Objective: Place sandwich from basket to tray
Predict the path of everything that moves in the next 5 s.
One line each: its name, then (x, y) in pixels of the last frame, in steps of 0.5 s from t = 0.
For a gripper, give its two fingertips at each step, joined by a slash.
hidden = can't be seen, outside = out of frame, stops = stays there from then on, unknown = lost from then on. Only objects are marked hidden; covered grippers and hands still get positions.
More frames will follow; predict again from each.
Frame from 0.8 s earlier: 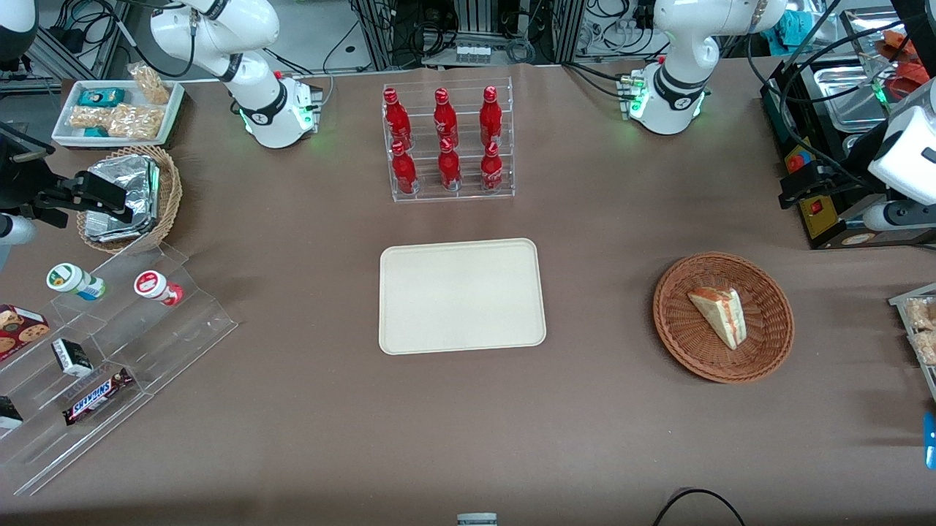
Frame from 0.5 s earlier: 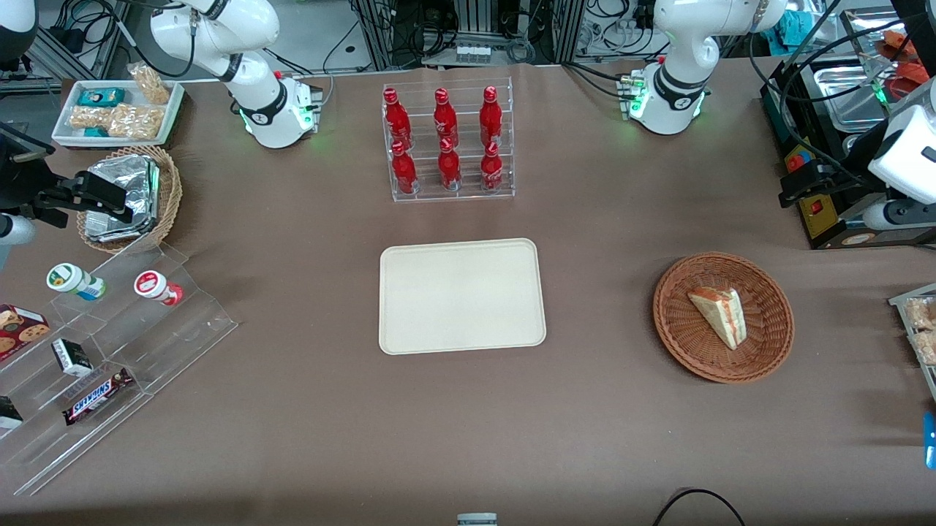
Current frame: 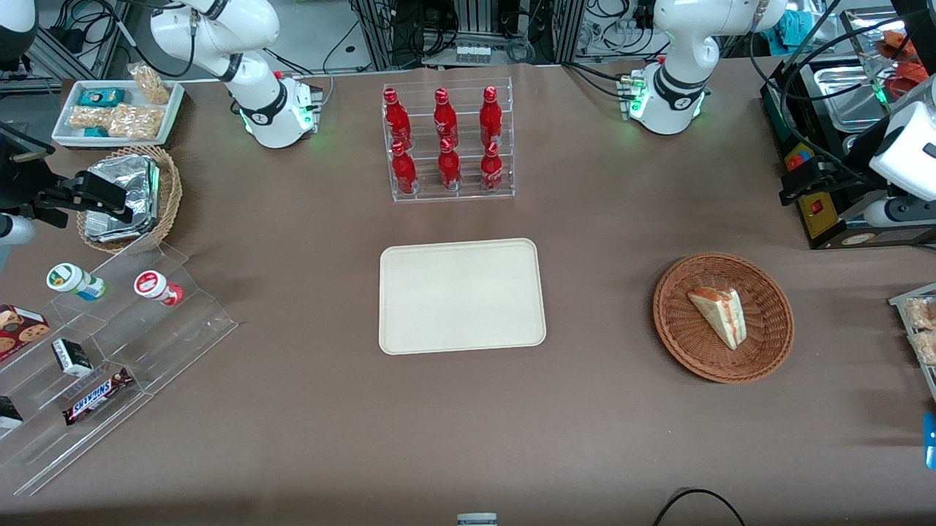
triangular sandwich: (720, 314) (720, 314) (720, 314) (720, 314) (720, 314) (720, 314) (669, 316) (615, 319) (531, 313) (467, 306) (461, 301)
gripper: (784, 200)/(845, 194) (776, 205)/(836, 200) (733, 259)/(783, 254) (726, 287)/(766, 277) (722, 310)/(748, 284) (710, 313)/(727, 296) (700, 307)/(706, 304) (615, 295)/(622, 295) (513, 293)/(519, 293) (459, 287)/(465, 286) (453, 284)/(464, 282)

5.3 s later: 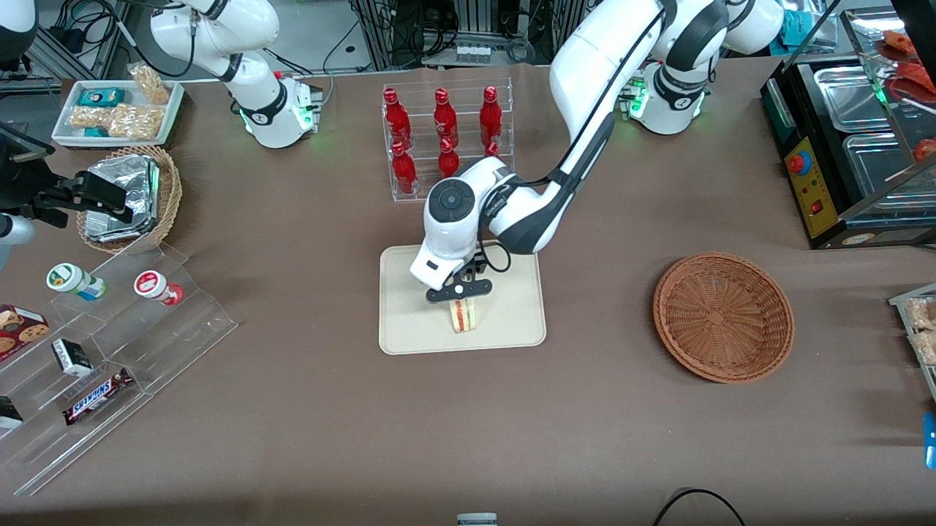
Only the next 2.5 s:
gripper: (437, 284)/(466, 278) (483, 285)/(527, 276) (599, 278)/(646, 275) (694, 227)/(747, 228) (768, 205)/(828, 204) (783, 211)/(846, 212)

